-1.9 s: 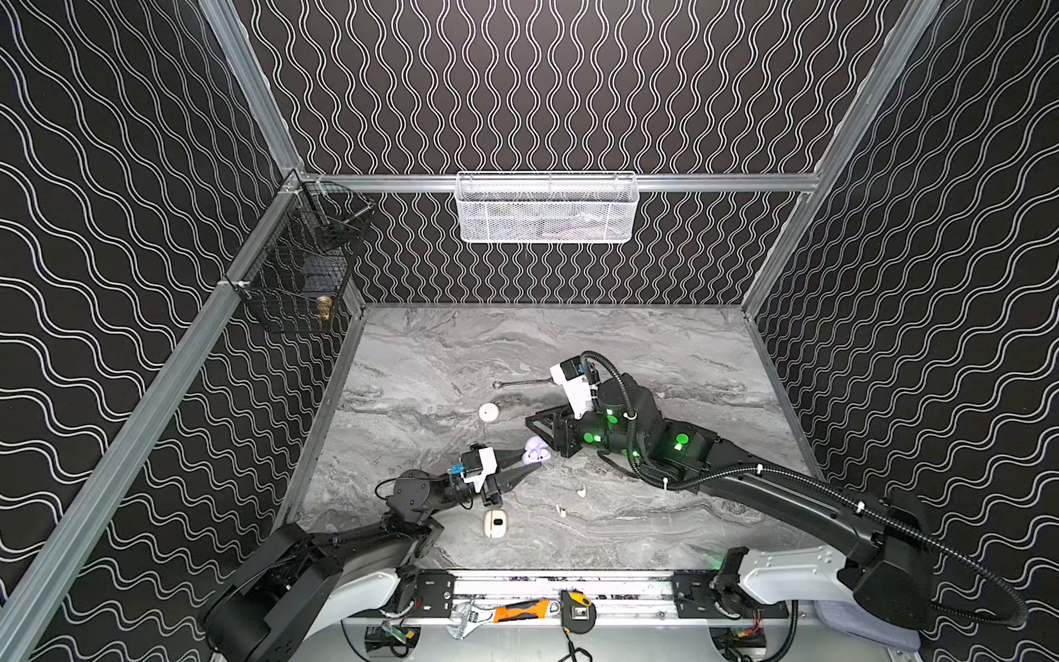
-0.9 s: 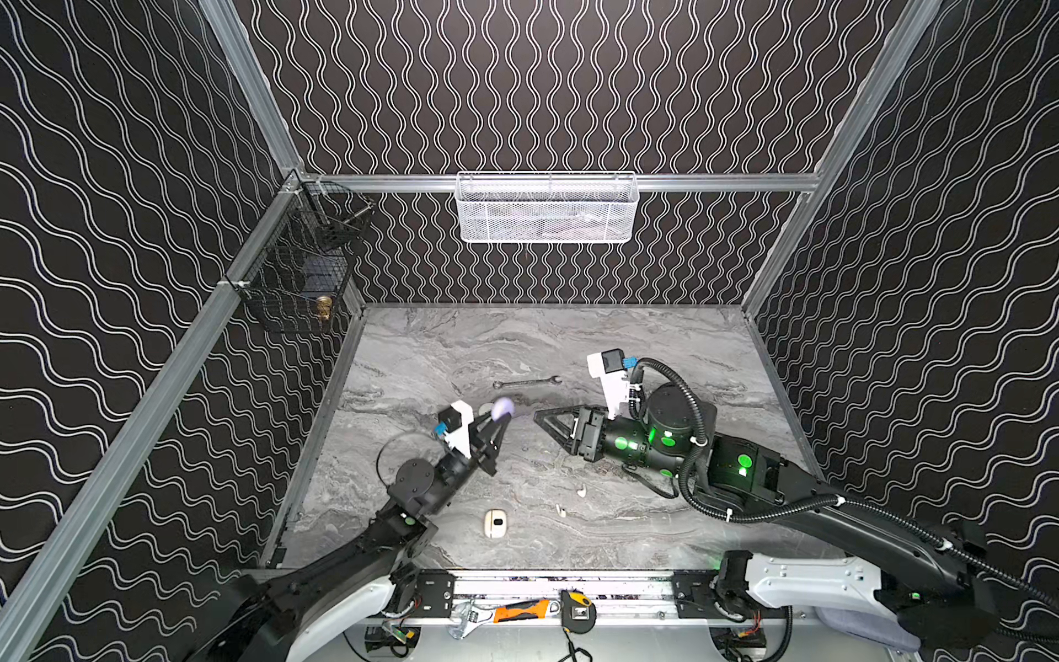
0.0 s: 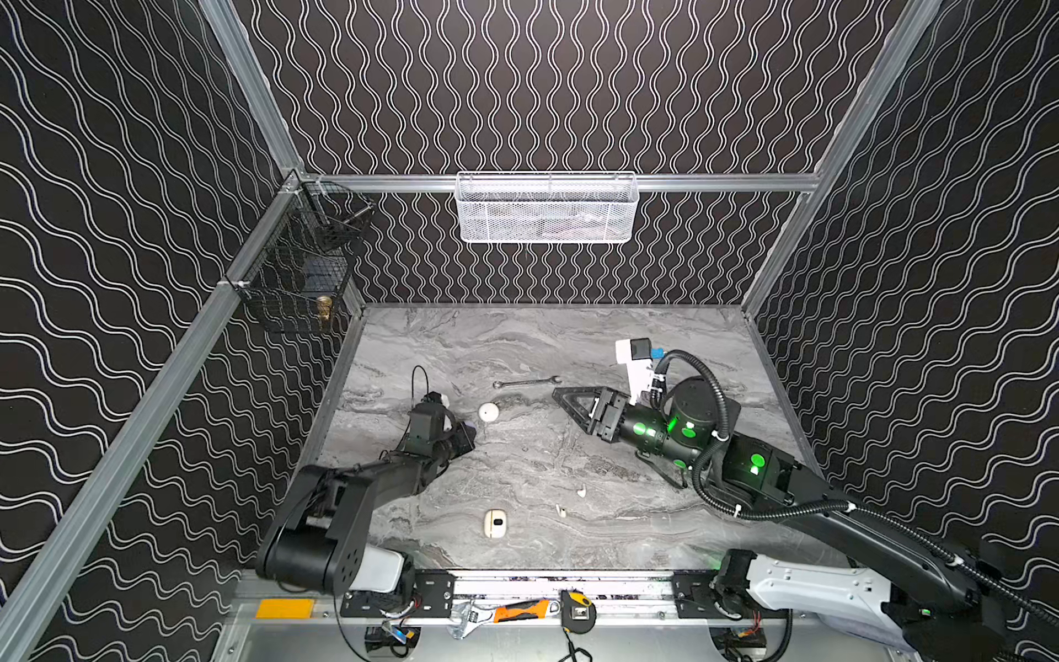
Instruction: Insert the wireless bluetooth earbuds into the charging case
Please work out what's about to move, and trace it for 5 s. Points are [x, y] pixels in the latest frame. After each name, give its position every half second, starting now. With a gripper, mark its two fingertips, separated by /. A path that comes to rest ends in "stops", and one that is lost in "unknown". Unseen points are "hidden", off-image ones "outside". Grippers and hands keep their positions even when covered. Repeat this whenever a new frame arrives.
cream charging case: [495, 523] [495, 523] [495, 523] hidden hidden hidden hidden hidden hidden hidden [526, 487]
robot's left gripper: [468, 434]/[473, 432] [463, 418]/[481, 409] [425, 418]/[461, 403] [403, 460]/[442, 444] [406, 456]/[445, 442] [406, 457]/[445, 442] [405, 457]/[443, 441] [421, 462]/[454, 444] [465, 475]/[486, 469] [492, 478]/[513, 476] [519, 472]/[549, 476]
robot's right gripper: [555, 392]/[568, 393] [577, 399]/[594, 398] [533, 475]/[563, 459] [496, 528]/[524, 509] [499, 541]/[522, 524] [499, 506]/[520, 495] [486, 502]/[506, 490] [479, 502]/[488, 497] [511, 474]/[523, 468] [550, 468]/[565, 462] [571, 466]/[588, 460]

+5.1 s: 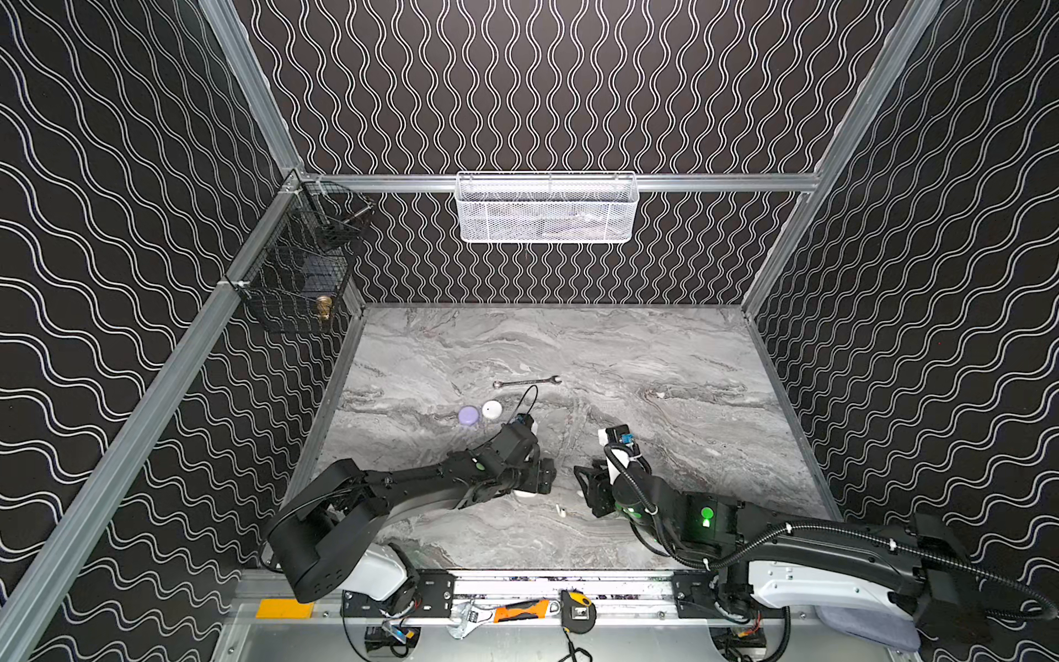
cream charging case: [526, 487] [526, 487] [526, 487] [525, 488] [520, 490] [517, 491] [515, 493] [513, 493] [513, 493] [520, 472] [526, 447]
robot's left gripper: [522, 467]/[555, 472] [465, 420]/[508, 418] [418, 463]/[459, 452] [423, 463]/[464, 452] [431, 460]/[471, 449] [434, 460]/[473, 448] [434, 461]/[473, 449] [437, 461]/[475, 448] [441, 462]/[479, 449] [474, 450]/[503, 444] [495, 437]/[515, 439]
robot's right gripper: [575, 468]/[592, 461] [557, 490]/[584, 464] [524, 497]/[547, 465] [516, 505]/[534, 473] [518, 511]/[530, 490] [510, 507]/[525, 485] [512, 505]/[527, 485] [507, 507]/[522, 487] [510, 505]/[520, 491] [528, 484]/[540, 468] [525, 460]/[538, 441]

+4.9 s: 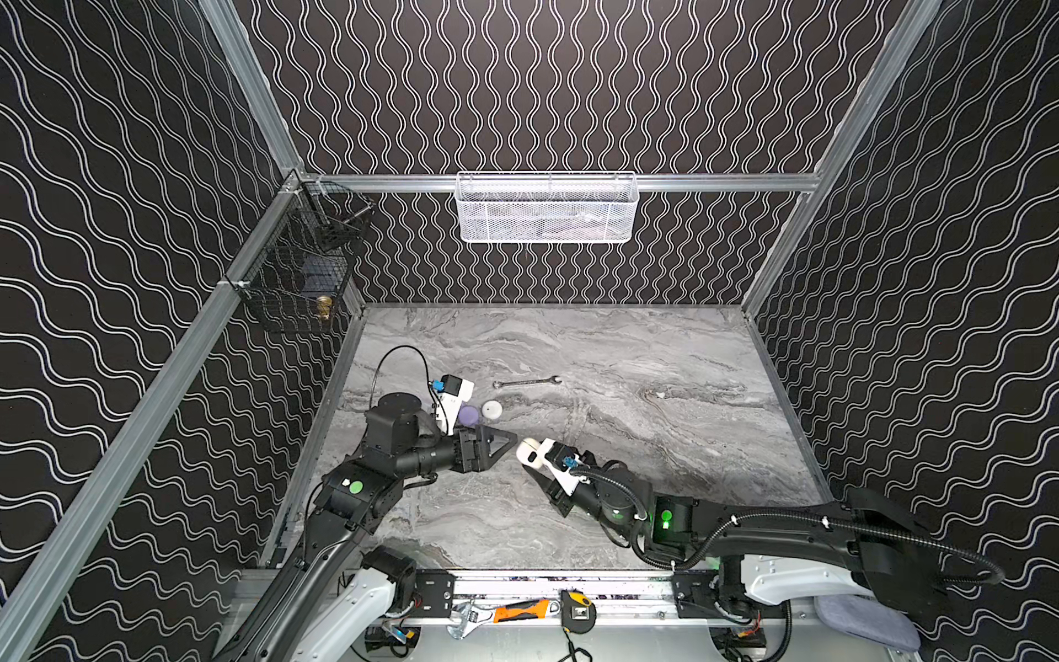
cream charging case: [528, 450] [521, 435] [516, 437] [511, 437] [506, 437] [510, 430] [518, 429] [546, 452] [548, 460] stops
robot's left gripper: [493, 436]/[515, 437] [502, 444]/[517, 447] [506, 445]/[516, 447] [507, 444]/[516, 446] [509, 445]/[515, 446] [509, 434]/[513, 435] [519, 429]/[522, 435] [548, 450]/[549, 459] [550, 457]/[550, 467] stops
robot's right gripper: [526, 464]/[540, 445] [519, 451]/[533, 431] [513, 453]/[527, 433] [508, 452]/[522, 432] [504, 453]/[517, 432] [512, 470]/[537, 429] [557, 457]/[589, 421] [567, 446]/[600, 409] [556, 466]/[578, 426] [555, 456]/[575, 424] [564, 427]/[587, 403]

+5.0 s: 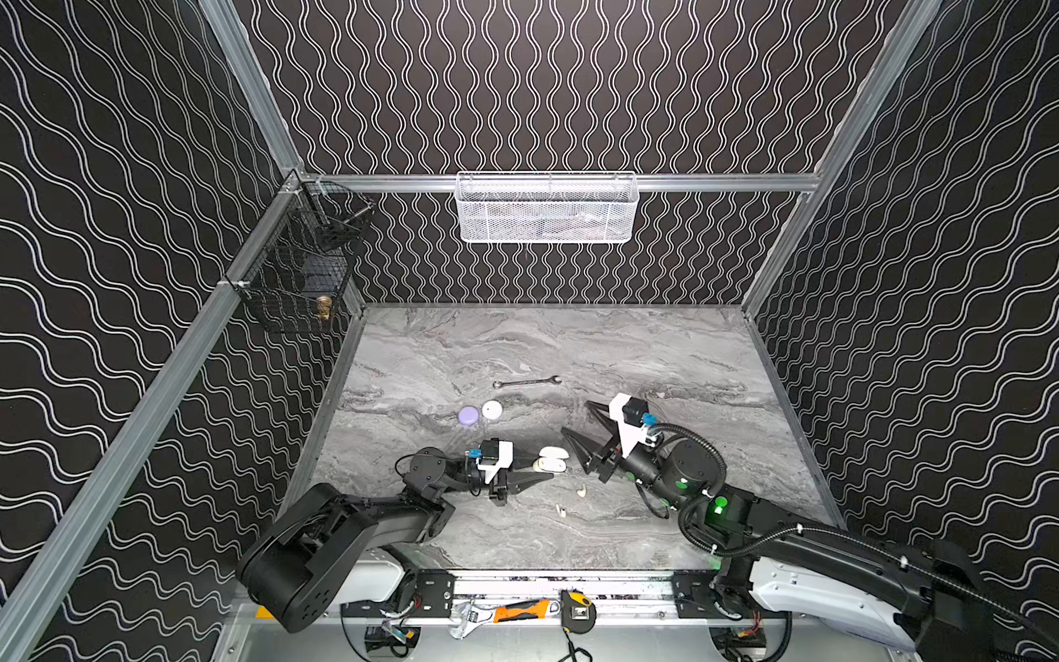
cream charging case: [551, 460] [534, 441] [524, 430] stops
robot's left gripper: [551, 461]/[552, 472] [535, 439]/[537, 447] [523, 431]/[527, 439] stops
robot's right gripper: [564, 427]/[587, 403] [573, 436]/[596, 428] [577, 486]/[600, 482] [572, 489]/[597, 483] [590, 498]/[616, 491] [596, 496]/[621, 490] [589, 500]/[614, 494] [596, 493]/[620, 488] [602, 492]/[625, 487] [607, 491]/[630, 488] [586, 490]/[605, 488]

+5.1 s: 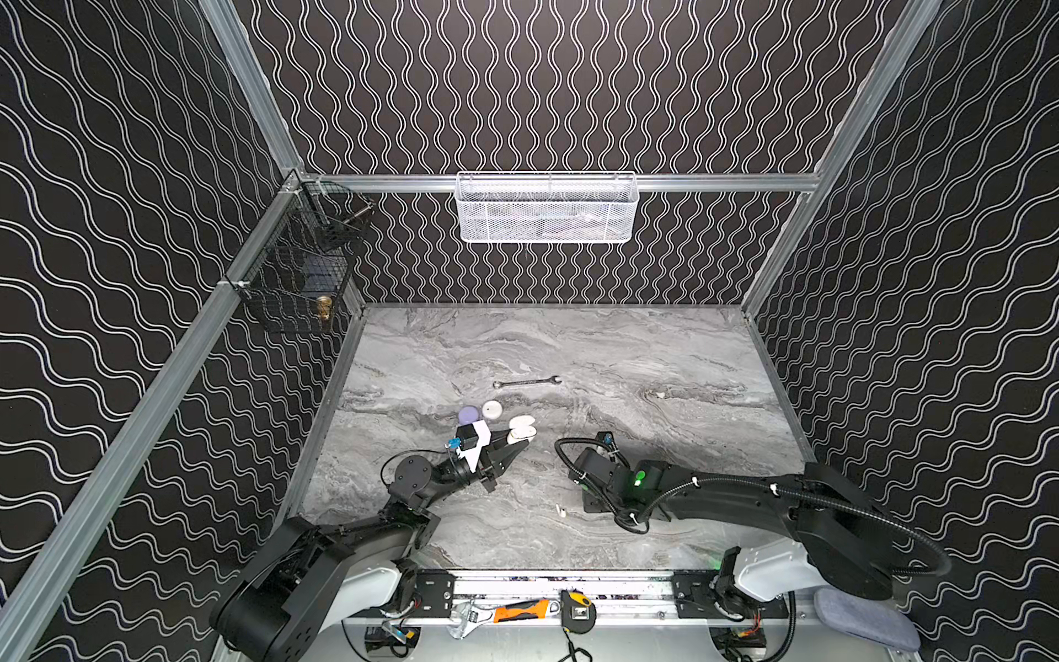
cream charging case: [521, 429] [523, 429] [523, 429] [523, 429] [523, 429] [523, 429] [523, 430] [523, 434] [524, 444] stops
white earbud: [581, 492] hidden hidden hidden hidden hidden hidden hidden hidden [544, 447] [543, 444]
robot's left gripper: [522, 432]/[526, 439] [522, 432]/[526, 440] [522, 432]/[526, 440] [522, 432]/[527, 440] [522, 432]/[527, 440] [522, 432]/[527, 440] [522, 432]/[527, 440] [522, 436]/[526, 444] [525, 446]/[529, 456] stops
robot's right gripper: [586, 490]/[605, 488] [588, 491]/[608, 490] [591, 488]/[608, 487] [594, 488]/[607, 488] [596, 488]/[606, 487] [595, 486]/[606, 486] [597, 485]/[604, 485] [573, 425]/[581, 424] [559, 430]/[566, 428] [546, 449]/[552, 446] [544, 445]/[550, 441]

